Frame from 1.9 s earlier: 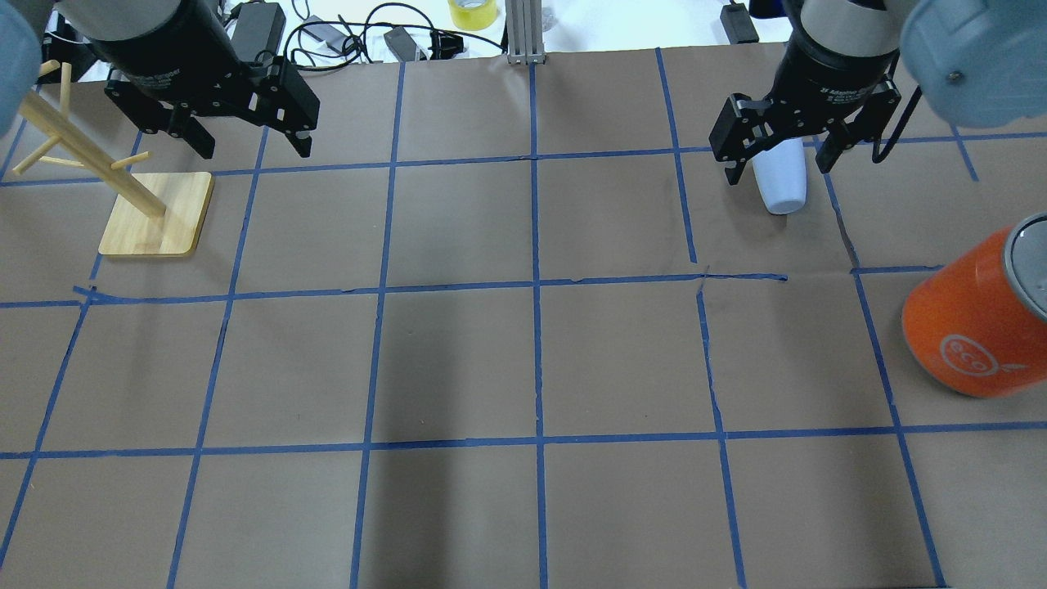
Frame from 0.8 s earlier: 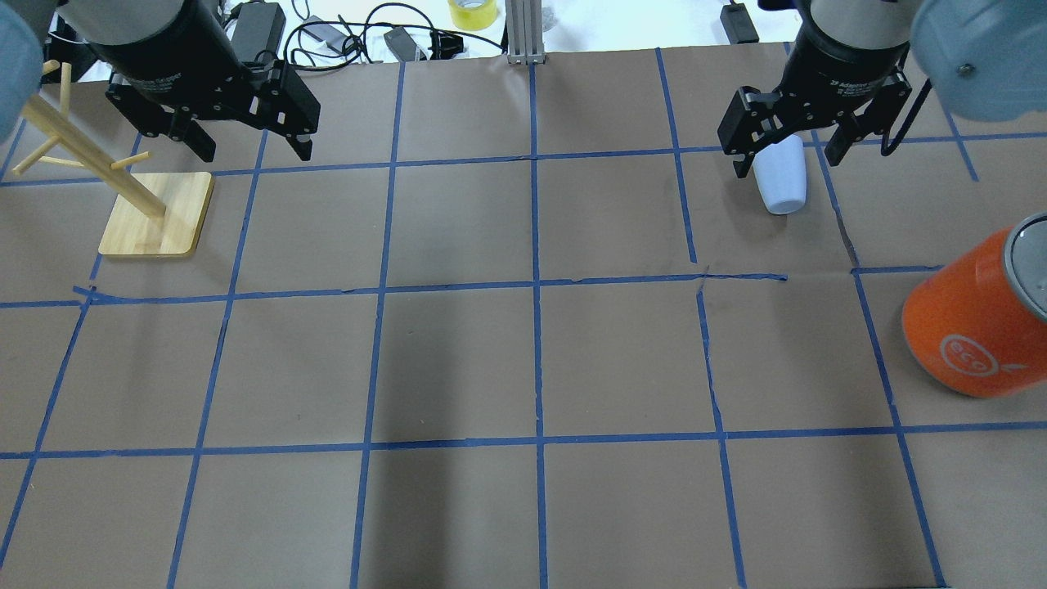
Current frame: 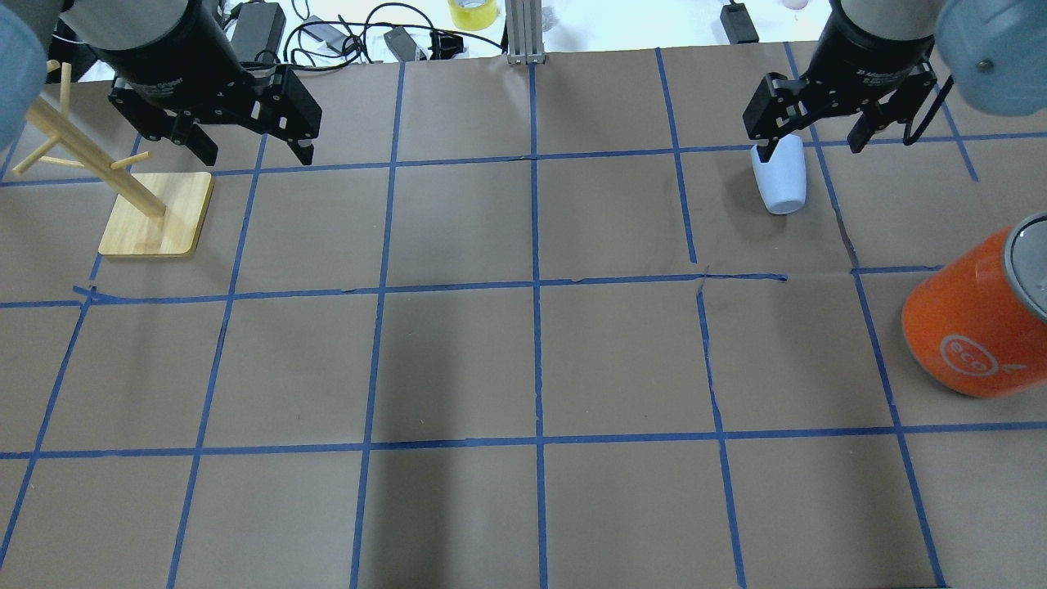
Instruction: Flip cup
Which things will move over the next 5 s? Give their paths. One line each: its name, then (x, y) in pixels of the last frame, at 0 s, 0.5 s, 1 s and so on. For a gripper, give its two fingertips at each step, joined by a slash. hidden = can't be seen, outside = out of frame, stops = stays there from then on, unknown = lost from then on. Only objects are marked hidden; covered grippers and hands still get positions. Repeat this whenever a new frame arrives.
pale blue cup: (780, 173) (780, 173) (780, 173) (780, 173) (780, 173) (780, 173) (770, 153) (655, 146) (549, 166) (493, 205) (472, 232)
robot's right gripper: (768, 154)/(852, 145) (817, 141)/(890, 134) (788, 153)/(849, 147) (758, 165)/(813, 163) (753, 172)/(806, 170) (751, 179)/(800, 177) (747, 161)/(792, 157) (631, 156)/(673, 138) (534, 187)/(559, 150) (484, 229)/(491, 186) (469, 259)/(469, 216)

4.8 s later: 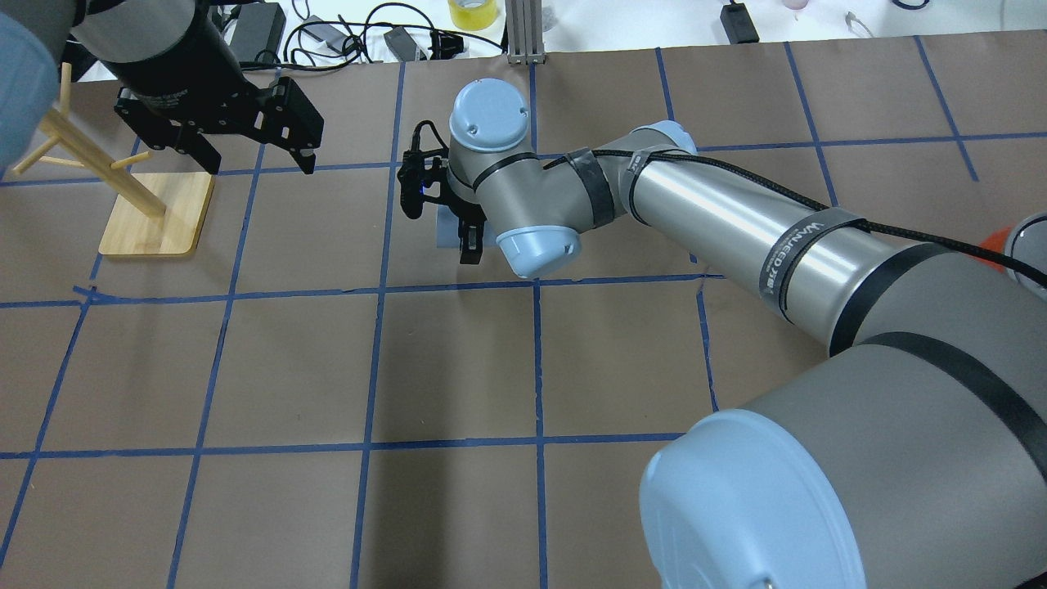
pale blue cup: (471, 229) (473, 240) (476, 251) stops
robot's left gripper: (222, 168)/(308, 166) (222, 168)/(308, 167) (225, 172)/(311, 170) (226, 174)/(312, 172) (227, 174)/(312, 172) (239, 178)/(322, 172) (262, 182)/(333, 167) (349, 206)/(400, 187) (399, 211)/(438, 189) (420, 225)/(454, 202) (431, 247)/(463, 224)
robot's right gripper: (468, 252)/(470, 208) (473, 269)/(471, 226) (475, 278)/(473, 236) (476, 282)/(473, 237) (477, 260)/(476, 205) (509, 227)/(549, 182) (617, 211)/(685, 201) (724, 191)/(806, 188) (731, 180)/(816, 177) stops

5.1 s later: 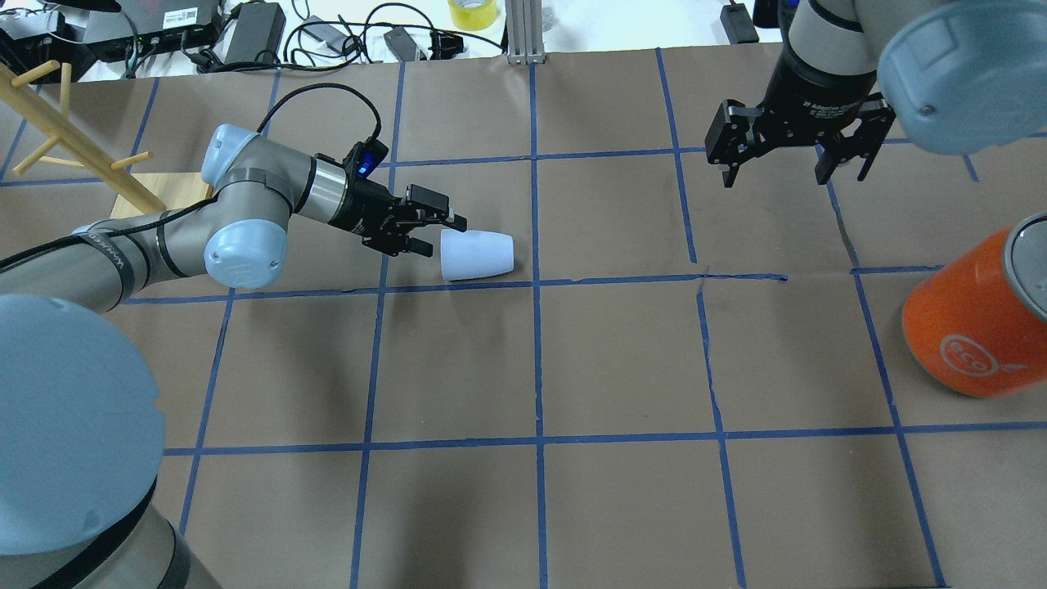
pale blue cup: (476, 254) (476, 254) (478, 254) (477, 248) (452, 231) (401, 214) (337, 198) (297, 187) (303, 188) stops
robot's left gripper: (434, 249)/(465, 225) (448, 250)/(476, 223) (464, 239)/(480, 224) (477, 229)/(479, 226) (466, 205)/(468, 202) (397, 196)/(400, 194) (330, 183)/(334, 183) (314, 169)/(318, 169) (319, 173)/(322, 173) (316, 178)/(330, 178) (291, 168)/(337, 169)
robot's right gripper: (730, 180)/(815, 177) (729, 181)/(814, 179) (729, 183)/(814, 181) (728, 184)/(813, 182) (729, 183)/(813, 181) (732, 166)/(819, 163) stops

